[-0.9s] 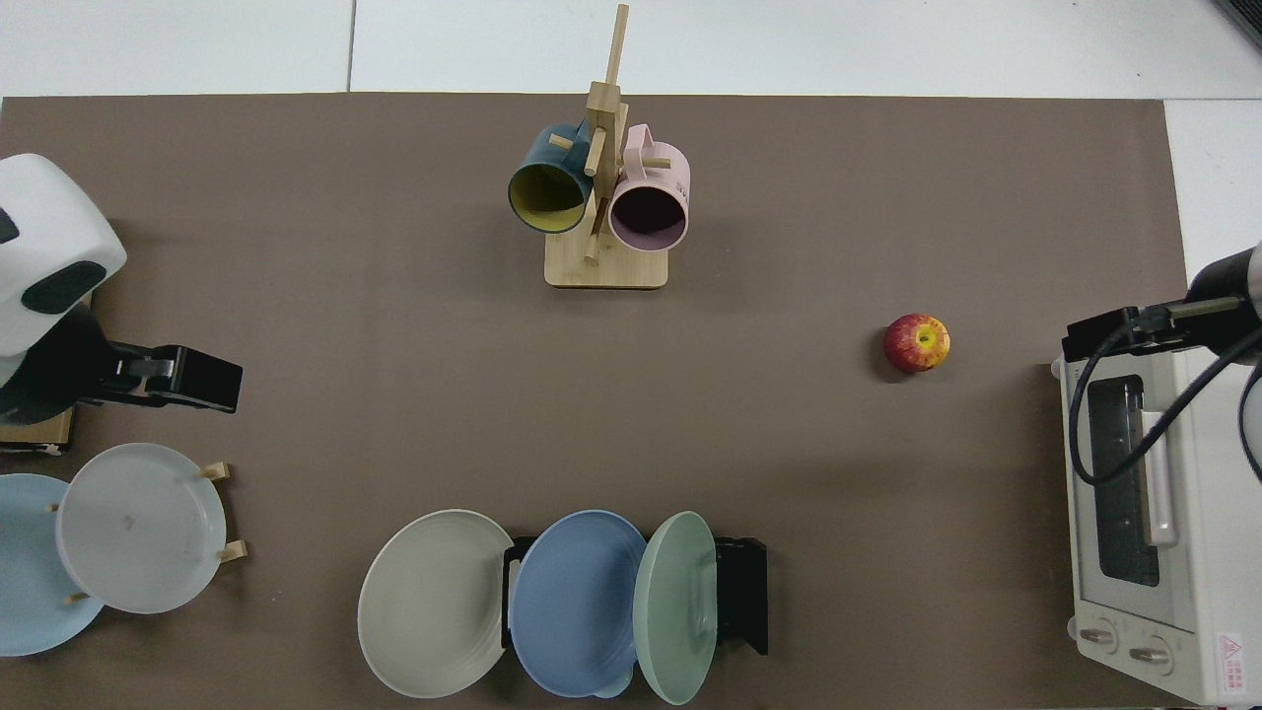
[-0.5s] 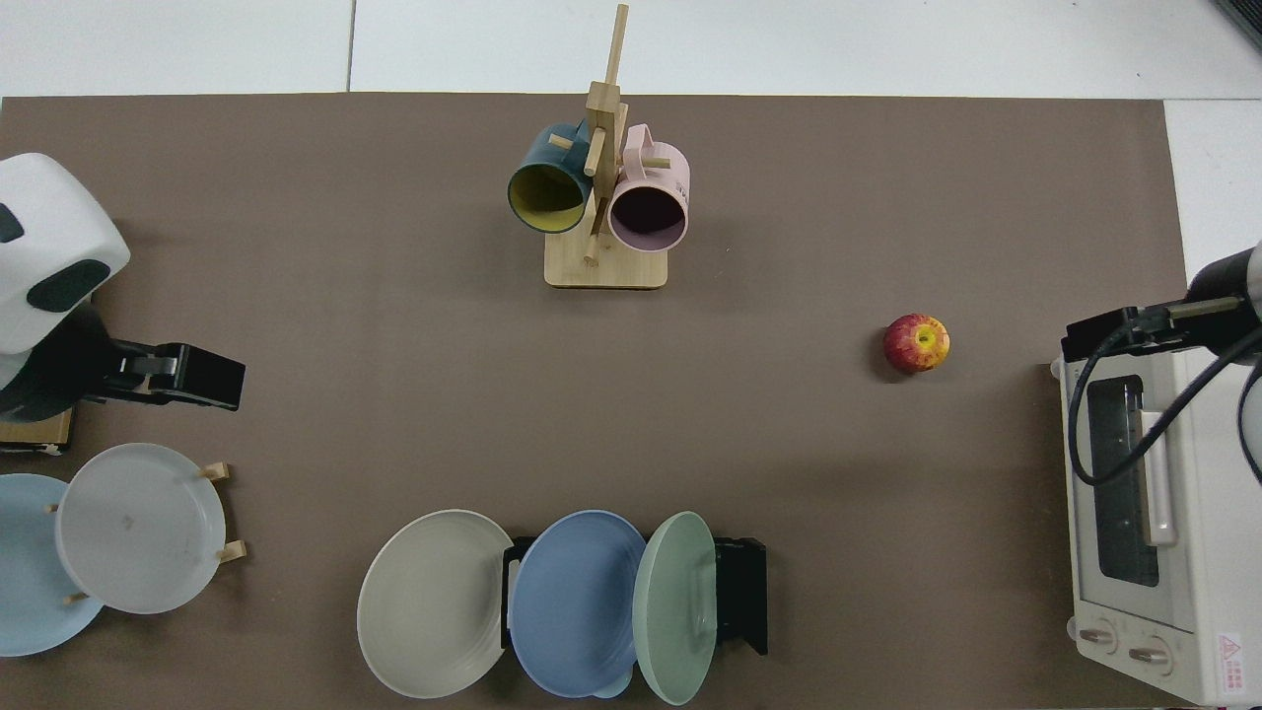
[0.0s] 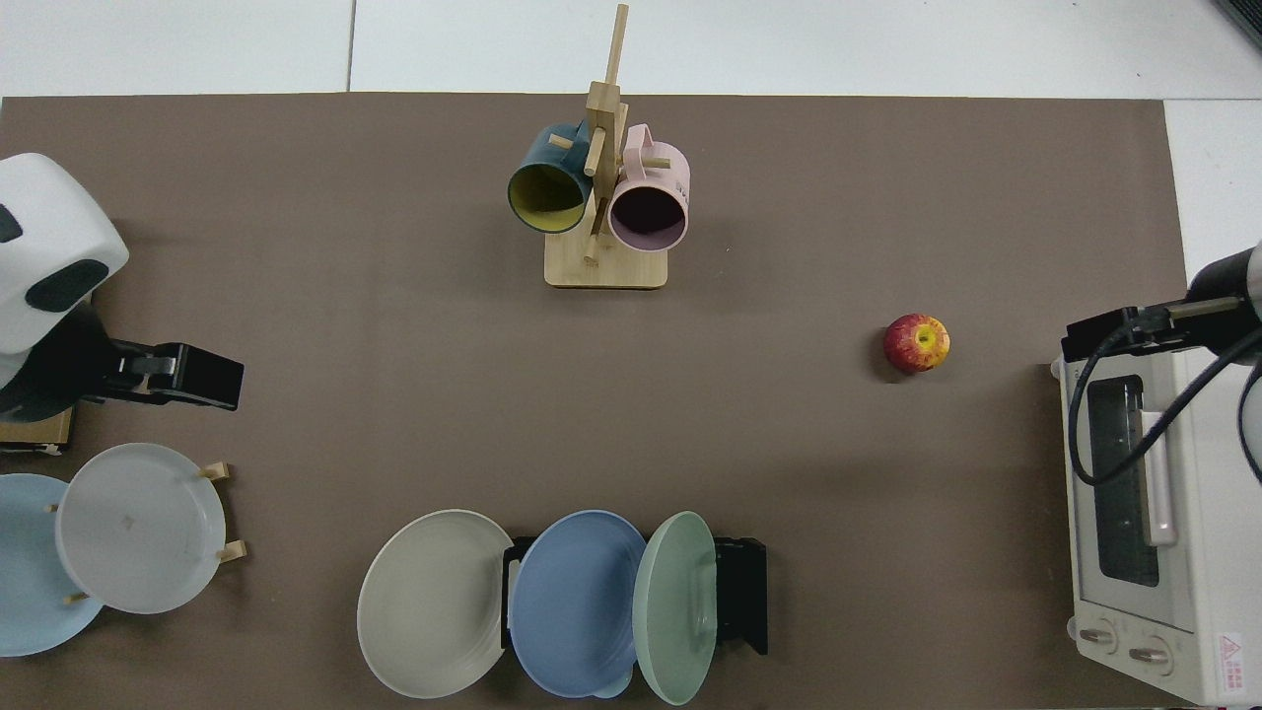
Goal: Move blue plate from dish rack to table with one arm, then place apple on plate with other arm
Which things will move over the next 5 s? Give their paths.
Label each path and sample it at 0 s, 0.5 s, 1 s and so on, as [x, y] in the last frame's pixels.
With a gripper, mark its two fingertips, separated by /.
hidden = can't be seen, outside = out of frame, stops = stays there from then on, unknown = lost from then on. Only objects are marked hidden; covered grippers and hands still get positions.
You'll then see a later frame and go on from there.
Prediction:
blue plate: [580, 603] [580, 603] [580, 603] [580, 603] [580, 603] [583, 603] [585, 601] [530, 579] [485, 475] [502, 389] [534, 375]
robot's left gripper: [231, 397]/[106, 392] [263, 430]/[144, 424] [433, 504]/[336, 489] [541, 568]/[459, 553] [571, 589]/[494, 577] [577, 600]/[525, 591] [562, 594]/[548, 592] [509, 570]/[494, 568] [448, 470]/[435, 470] [465, 385]/[456, 387] [498, 375]/[491, 378]
robot's right gripper: [1174, 341]/[1074, 351] [1174, 341]/[1074, 351] [1174, 341]/[1074, 351] [1174, 341]/[1074, 351] [1174, 341]/[1074, 351] [1181, 341]/[1081, 350] [1165, 315]/[1066, 326] [1012, 334]/[934, 348] [971, 334]/[902, 345] [954, 340]/[888, 351] [946, 332]/[892, 341]

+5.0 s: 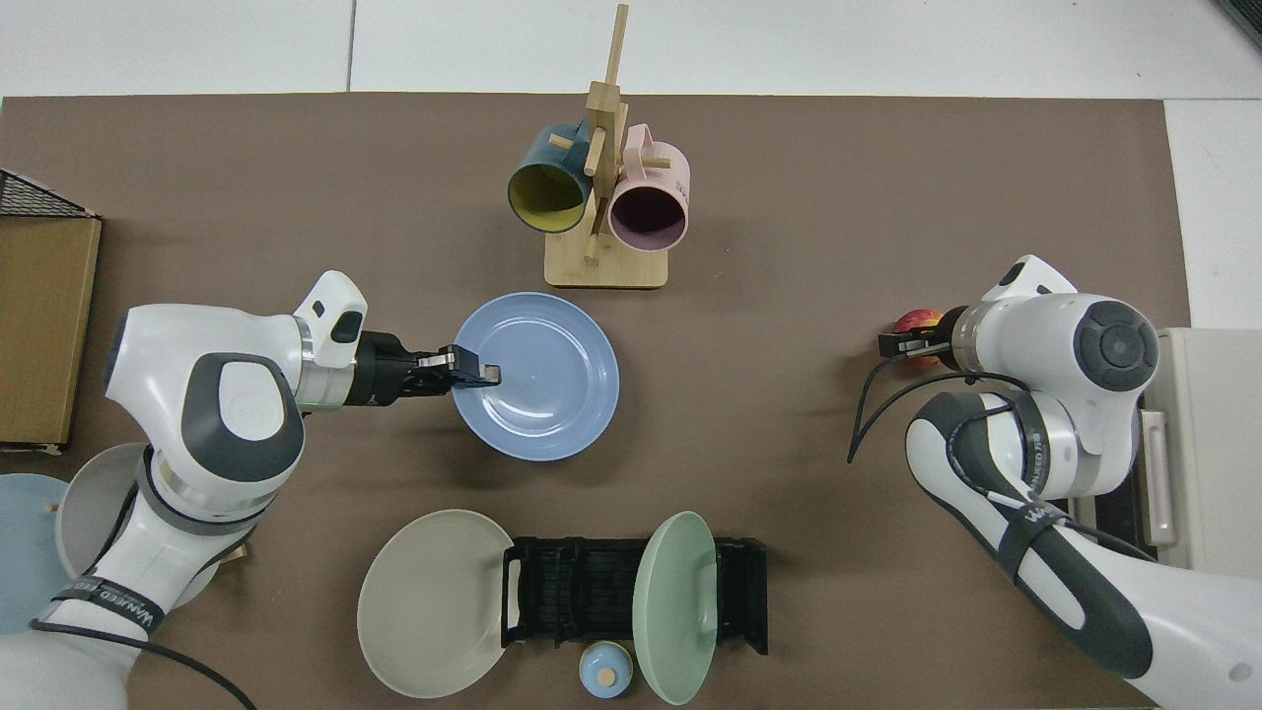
blue plate: [534, 375] [583, 383] [611, 390] stops
red apple: [921, 337] [937, 314] [902, 316] [820, 341] [721, 377] [637, 388] hidden hidden [613, 402] stops
robot's left gripper: [500, 376]/[493, 379] [565, 382]/[557, 383] [574, 381]/[545, 383] [551, 391]/[503, 391] [388, 378]/[303, 369] [220, 358]/[104, 348] [204, 373]/[83, 363] [193, 372]/[72, 364] stops
robot's right gripper: [946, 332]/[892, 340] [954, 308]/[898, 315] [933, 314]/[872, 317] [841, 340]/[781, 342] [755, 376]/[695, 380] [639, 396]/[581, 396] [639, 391]/[584, 391] [650, 394]/[580, 393] [746, 320]/[669, 308] [967, 301]/[878, 299] [1132, 346]/[1037, 350]

